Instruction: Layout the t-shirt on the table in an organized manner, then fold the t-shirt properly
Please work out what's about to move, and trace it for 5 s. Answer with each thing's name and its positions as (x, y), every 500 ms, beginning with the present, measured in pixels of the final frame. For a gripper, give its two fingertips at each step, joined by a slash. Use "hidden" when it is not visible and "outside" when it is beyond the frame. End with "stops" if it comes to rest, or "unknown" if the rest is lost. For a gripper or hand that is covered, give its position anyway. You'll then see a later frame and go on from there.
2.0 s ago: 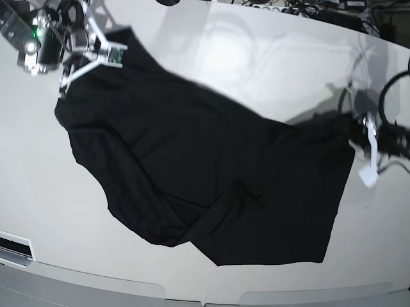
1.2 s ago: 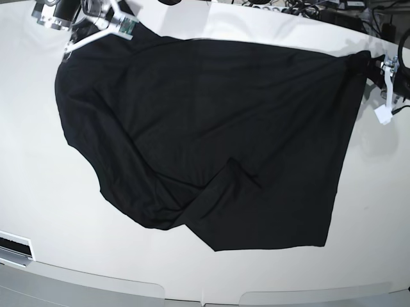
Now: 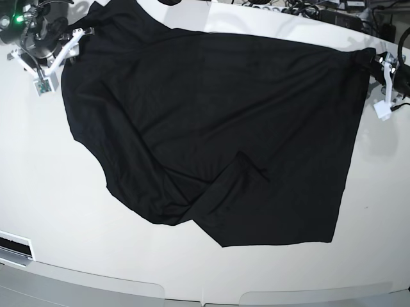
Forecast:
black t-shirt: (210, 123) (210, 123) (210, 122) (209, 118) (217, 97) (224, 88) (220, 98) (222, 111) (223, 117) stops
robot's left gripper: (361, 63)/(360, 62) (358, 64)/(358, 64) (358, 65)/(358, 64) (349, 76)/(349, 76) (368, 34)/(368, 33) (380, 28)/(380, 27) (357, 71)/(356, 70) (369, 86)/(369, 85) (376, 99)/(375, 98) (381, 106)/(370, 93) (372, 108)/(361, 96)
robot's right gripper: (78, 63)/(57, 67) (86, 63)/(71, 62) (90, 57)/(89, 57) (82, 47)/(81, 48) (78, 34)/(77, 35) (84, 13)/(83, 14) (83, 45)/(82, 45) (74, 72)/(73, 72) (77, 82)/(75, 82) (90, 92)/(72, 101) (102, 128)/(85, 138)

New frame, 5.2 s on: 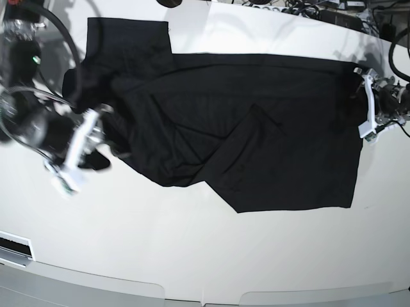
black t-shirt: (223, 119) (223, 119) (223, 119) (218, 125) (214, 132) (209, 136) (202, 139) (200, 139) stops
robot's left gripper: (366, 107)/(354, 95) (359, 105)/(347, 93) (358, 104)/(347, 93) (359, 104)/(347, 92) (358, 104)/(347, 93) (358, 104)/(347, 93) (359, 104)/(347, 93) (357, 111)/(345, 99) stops
robot's right gripper: (131, 150)/(113, 166) (150, 184)/(133, 195) (163, 183)/(147, 189) (158, 181)/(156, 182) (128, 212)/(126, 213) (77, 207)/(76, 206) (71, 205)/(61, 200) (63, 244)/(46, 242) (73, 145)/(57, 143) (95, 139)/(78, 138) (90, 136)/(88, 136)

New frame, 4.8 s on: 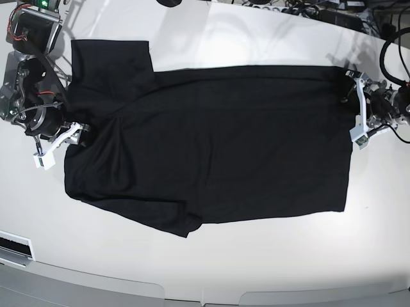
black t-shirt: (200, 139) (198, 139) (190, 139) (184, 140) (182, 142) (181, 143) (181, 143) (181, 143) (181, 143) (184, 142) (195, 140)
robot's left gripper: (357, 111)/(345, 99) (356, 111)/(345, 99) (351, 110)/(339, 98) (349, 105)/(341, 96) (335, 96)/(328, 85) (292, 95)/(292, 95) (270, 79)/(270, 79) (274, 79)/(274, 79) (276, 80)/(276, 80) (316, 78)/(316, 78) (336, 82)/(335, 82)
robot's right gripper: (94, 142)/(78, 140) (75, 139)/(73, 139) (56, 133)/(54, 132) (48, 162)/(46, 161) (44, 171)/(27, 168) (71, 153)/(70, 153) (65, 140)/(64, 141) (71, 133)/(70, 133) (74, 122)/(74, 122) (85, 111)/(84, 112) (92, 143)/(91, 143)

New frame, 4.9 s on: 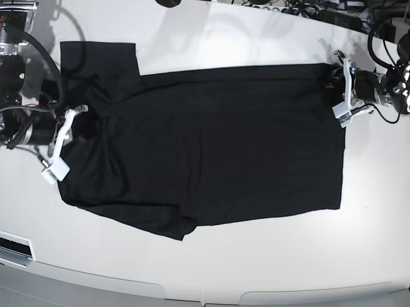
black t-shirt: (192, 141) (208, 135) (208, 135) (209, 136) (209, 128) (207, 109) stops
robot's left gripper: (333, 82)/(333, 81) (366, 96)/(366, 96) (359, 108)/(359, 108) (336, 102)/(336, 101) (332, 77)/(332, 77) (347, 79)/(347, 79) (351, 95)/(350, 94) (346, 97)/(346, 96) (344, 99)/(343, 98) stops
robot's right gripper: (96, 135)/(96, 135) (87, 130)/(86, 131) (105, 99)/(104, 99) (119, 85)/(118, 85) (123, 65)/(123, 65) (106, 38)/(105, 39) (101, 60)/(90, 66) (86, 42)/(69, 48) (93, 16)/(76, 21) (102, 22)/(87, 25) (134, 6)/(119, 12)

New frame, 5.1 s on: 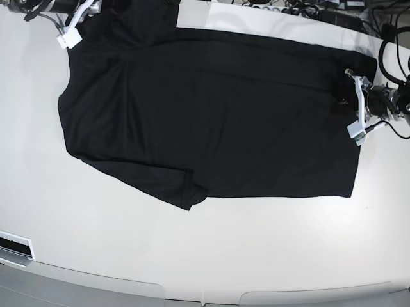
robot's right gripper: (130, 6)/(115, 12) (116, 13)/(100, 18) (115, 23)/(114, 24) (110, 42)/(109, 42) (98, 59)/(97, 60) (121, 57)/(104, 75) (145, 19)/(128, 38) (155, 21)/(134, 40) (145, 14)/(123, 29) (129, 22)/(127, 23) (144, 36)/(142, 38)

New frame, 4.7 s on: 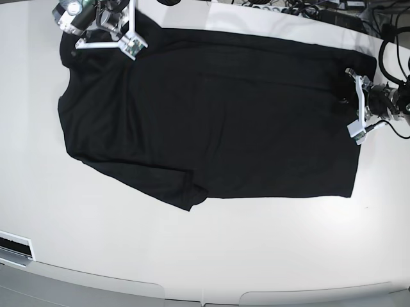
robot's left gripper: (343, 97)/(343, 96) (343, 97)/(343, 96) (343, 96)/(343, 96) (343, 96)/(343, 96) (358, 126)/(351, 119) (359, 124)/(351, 117) (350, 123)/(343, 116) stops
robot's right gripper: (126, 26)/(124, 28) (142, 49)/(140, 52) (136, 100)/(133, 102) (122, 116)/(119, 118) (120, 122)/(97, 134) (149, 165)/(128, 181) (168, 166)/(156, 185) (161, 171)/(148, 188) (163, 177)/(152, 189) (165, 170)/(154, 182) (147, 188)/(146, 189)

